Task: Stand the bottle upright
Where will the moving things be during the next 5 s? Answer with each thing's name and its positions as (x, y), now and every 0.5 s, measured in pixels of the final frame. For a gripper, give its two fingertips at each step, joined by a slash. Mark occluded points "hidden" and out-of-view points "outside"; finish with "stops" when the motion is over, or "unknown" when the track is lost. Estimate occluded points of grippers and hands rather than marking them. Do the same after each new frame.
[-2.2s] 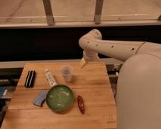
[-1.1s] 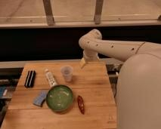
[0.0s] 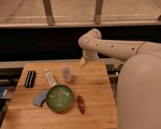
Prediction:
robot's right gripper: (81, 67)/(96, 61) (72, 65)/(86, 58) (62, 66)/(75, 58) (49, 69)/(62, 59) (47, 69)/(59, 59) (46, 69)/(58, 59) (42, 69)/(54, 60) (43, 71)/(54, 63) (41, 73)/(52, 64) (39, 73)/(50, 63) (38, 74)/(49, 64)

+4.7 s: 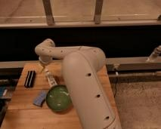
robot's right gripper: (39, 73)/(50, 63) (39, 75)/(50, 65) (40, 76)/(52, 66) (41, 77)/(52, 67) (41, 77)/(52, 68) (41, 77)/(52, 68) (42, 78)/(52, 69) (45, 75)/(49, 72) (44, 73)/(48, 70) (43, 69)/(46, 66) (43, 63)/(46, 60)

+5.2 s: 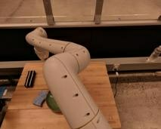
robot's right gripper: (43, 61)/(46, 58) (43, 59)/(46, 56) (42, 57)/(46, 54) (43, 55)/(46, 53) (43, 55)/(47, 53) (44, 56)/(48, 53) (44, 55)/(48, 53) (44, 55)/(47, 52) (44, 55)/(47, 52) (44, 55)/(48, 53) (44, 56)/(49, 53)

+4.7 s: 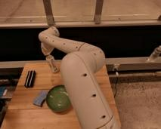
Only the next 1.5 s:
robot's right gripper: (44, 55)/(48, 53) (44, 56)/(50, 53) (43, 58)/(53, 52) (42, 58)/(55, 51)

